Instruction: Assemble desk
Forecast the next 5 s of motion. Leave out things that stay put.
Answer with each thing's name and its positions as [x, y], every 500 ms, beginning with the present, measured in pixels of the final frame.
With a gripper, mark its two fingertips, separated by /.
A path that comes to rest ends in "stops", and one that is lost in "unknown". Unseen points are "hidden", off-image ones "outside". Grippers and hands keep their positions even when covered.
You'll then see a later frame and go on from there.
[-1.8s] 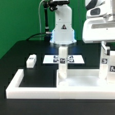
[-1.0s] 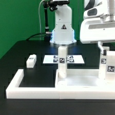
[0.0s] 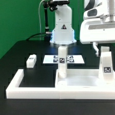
white desk leg: [107, 68] [107, 68] [107, 68] [107, 68] [107, 68] [108, 68] [108, 68] [108, 68] [111, 68] [112, 67] [113, 67]
gripper: [102, 56]/outside [98, 53]/outside [87, 47]/[108, 47] [93, 45]/outside [99, 54]/outside [99, 59]/outside [104, 59]/[114, 60] [105, 60]/[114, 62] [110, 59]/[114, 61] outside [114, 56]/outside

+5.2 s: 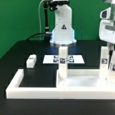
white desk leg: [114, 67] [114, 67] [114, 67] [110, 67] [112, 68] [114, 68] [114, 68] [113, 67] [113, 67] [113, 68] [114, 68]
white desk top with attached legs: [86, 79] [86, 79] [86, 79] [84, 78] [85, 79] stops
gripper: [114, 56]/outside [108, 57]/outside [112, 58]/outside [108, 58]/[114, 60] outside [112, 57]/outside [108, 58]/outside [109, 59]/outside [108, 59]/[114, 62] [114, 60]/[114, 62] [111, 59]/outside

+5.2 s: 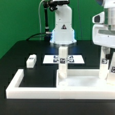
gripper: [110, 59]/outside [106, 59]/outside [110, 60]/outside [110, 60]/[112, 63] [110, 60]/[111, 64] [108, 59]/outside [105, 61]/outside [109, 62]/outside [110, 62]/[111, 64] [108, 61]/[114, 65] [103, 63]/outside

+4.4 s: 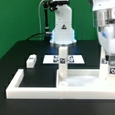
white desk leg: [113, 69] [113, 69] [113, 69] [112, 69] [111, 69] [112, 70] [112, 70] [111, 70] [110, 70] [111, 70] [112, 70]
gripper: [110, 61]/[111, 64] [105, 62]/outside [101, 63]/outside [107, 63]/outside [109, 62]/[113, 65] [109, 62]/[110, 65] [107, 62]/outside [100, 65]/outside [104, 65]/outside [109, 63]/[114, 66] [112, 64]/[112, 67]

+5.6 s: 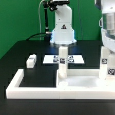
white desk leg: [111, 70] [111, 70] [111, 70] [111, 70] [107, 70] [105, 70] [104, 70] stops
white desk top with attached legs: [86, 79] [86, 79] [86, 79] [86, 79] [82, 76] [81, 77] stops
gripper: outside [110, 62]/outside [105, 64]/outside [112, 64]/outside [113, 65]/[112, 68] [111, 64]/[109, 69] [101, 48]/[99, 51] [101, 49]/[100, 51] [70, 38]/[76, 38] [66, 40]/[79, 38] [42, 44]/[58, 43]

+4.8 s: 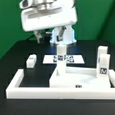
white desk leg: [31, 61] [31, 61] [31, 61] [31, 61] [31, 61] [31, 61] [33, 61] [34, 61] [34, 55] [34, 52] [33, 54]
gripper: [44, 43]/[60, 41] [41, 44]/[58, 43] [23, 55]/[37, 55] [23, 56]/[36, 57] [21, 58]/[34, 59] [24, 59]/[36, 60] [26, 60]/[37, 61] [29, 61]/[34, 61] [28, 60]/[34, 60] [29, 45]/[35, 45] [32, 41]/[40, 40]

